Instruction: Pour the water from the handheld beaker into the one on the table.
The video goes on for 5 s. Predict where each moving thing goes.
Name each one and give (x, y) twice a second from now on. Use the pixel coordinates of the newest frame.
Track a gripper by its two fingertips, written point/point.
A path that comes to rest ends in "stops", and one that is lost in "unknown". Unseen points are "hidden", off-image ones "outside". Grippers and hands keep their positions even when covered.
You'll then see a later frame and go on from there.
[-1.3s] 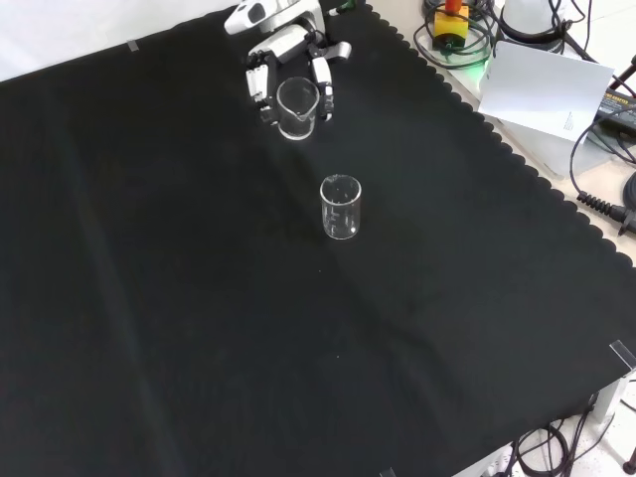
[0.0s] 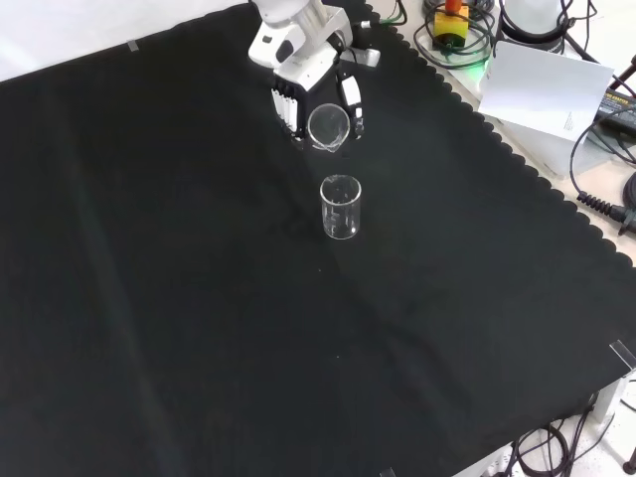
clear glass beaker: (327, 128) (327, 137) (326, 140) (328, 144) (331, 146) (334, 147) stops
white two-finger robot gripper: (301, 144)/(357, 135) (301, 153)/(357, 144) (300, 157)/(356, 146) (303, 160)/(358, 146) (306, 163)/(361, 147) (308, 165)/(363, 148) stops

